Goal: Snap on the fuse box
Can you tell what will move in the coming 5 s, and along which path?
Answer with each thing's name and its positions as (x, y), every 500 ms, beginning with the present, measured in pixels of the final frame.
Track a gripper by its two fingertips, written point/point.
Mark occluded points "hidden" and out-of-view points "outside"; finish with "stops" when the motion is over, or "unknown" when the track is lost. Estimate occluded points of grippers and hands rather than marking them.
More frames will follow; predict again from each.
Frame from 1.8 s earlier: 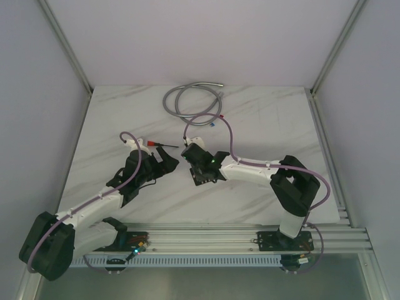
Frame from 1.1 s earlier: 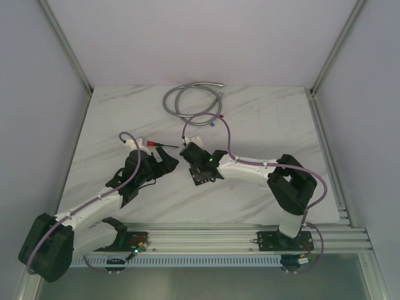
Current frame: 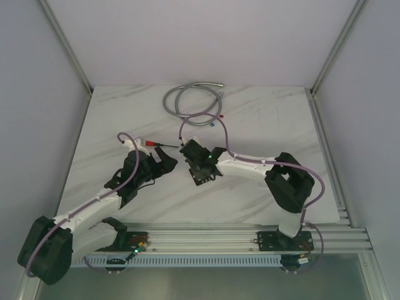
small blue fuse: (212, 124) (212, 124) (212, 124) (212, 124) (212, 124) (212, 124) (212, 124) hidden hidden (229, 165) (232, 167)
robot's right gripper: (201, 176)/(201, 175) (201, 177)/(202, 176) (200, 176)/(201, 175) (197, 166)/(203, 162) (217, 134)/(224, 132) (213, 122)/(219, 121) (210, 121)/(214, 120) (216, 132)/(219, 131) (225, 155)/(228, 154) (228, 162)/(234, 161) (229, 166)/(236, 164)

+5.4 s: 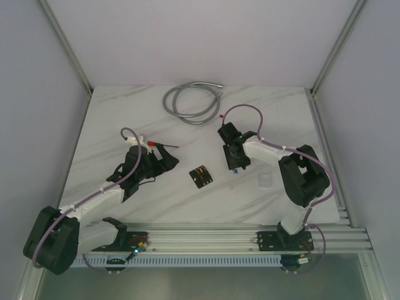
robot's left gripper: (162, 167)/(177, 160) (162, 167)/(177, 160) (162, 167)/(177, 160) (162, 167)/(177, 160) (162, 167)/(177, 160) (162, 167)/(177, 160) (162, 167)/(177, 160) (162, 167)/(176, 160) (162, 167)/(177, 160) (174, 162)/(187, 158) (193, 156)/(200, 156)
robot's right gripper: (234, 168)/(242, 166) (230, 163)/(241, 162) (233, 170)/(245, 168) (239, 175)/(252, 173) (233, 169)/(244, 169) (233, 169)/(240, 169) (235, 167)/(242, 168) (234, 171)/(241, 171) (234, 170)/(239, 170) (222, 158)/(226, 158) (210, 152)/(214, 153)

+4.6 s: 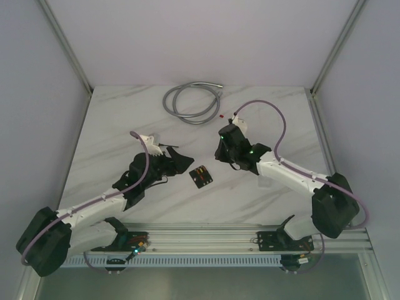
robot's left gripper: (182, 160)/(193, 158) (198, 155)/(204, 155) (201, 156)/(206, 156) (203, 154)/(203, 154) (199, 153)/(199, 153) (203, 159)/(203, 159) (206, 161)/(206, 161) (207, 162)/(207, 162) (200, 157)/(204, 160) (172, 159)/(185, 158) (164, 163)/(180, 158)
robot's right gripper: (216, 154)/(220, 155) (207, 152)/(211, 153) (205, 150)/(209, 151) (203, 150)/(207, 151) (206, 145)/(215, 146) (209, 148)/(214, 144) (208, 160)/(210, 153) (208, 160)/(208, 158) (209, 159)/(209, 159) (208, 168)/(208, 168) (207, 176)/(207, 176)

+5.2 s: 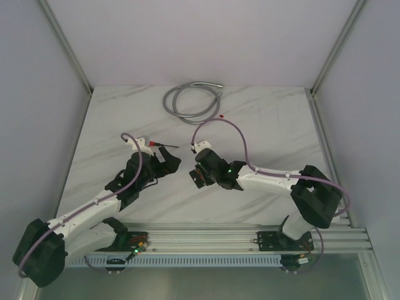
robot's left gripper: (163, 164)/(179, 159) (162, 164)/(178, 159) (162, 165)/(178, 159) (162, 165)/(178, 159) (161, 165)/(178, 159) (161, 165)/(178, 159) (161, 165)/(177, 159) (161, 165)/(177, 159) (164, 169)/(178, 162) (180, 175)/(184, 173) (189, 180)/(190, 179)

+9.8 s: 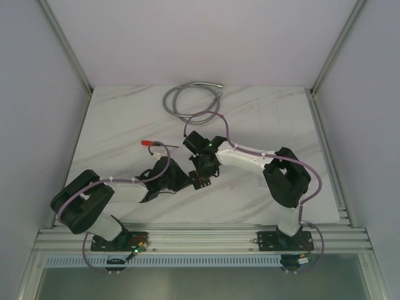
small red fuse: (221, 116) hidden hidden hidden hidden hidden hidden hidden (226, 157) stops
robot's left gripper: (193, 181)/(194, 181) (189, 174)/(192, 171) (171, 170)/(182, 161) (165, 170)/(179, 160) (165, 171)/(179, 162) (160, 166)/(176, 159) (156, 167)/(172, 161) (155, 167)/(171, 161) (155, 167)/(171, 162) (156, 168)/(172, 163) (159, 169)/(174, 163)
robot's right gripper: (204, 179)/(205, 178) (212, 151)/(222, 148) (223, 126)/(234, 125) (221, 112)/(230, 111) (222, 114)/(227, 114) (224, 132)/(228, 132) (227, 157)/(234, 155) (227, 161)/(237, 160) (222, 154)/(231, 154) stops

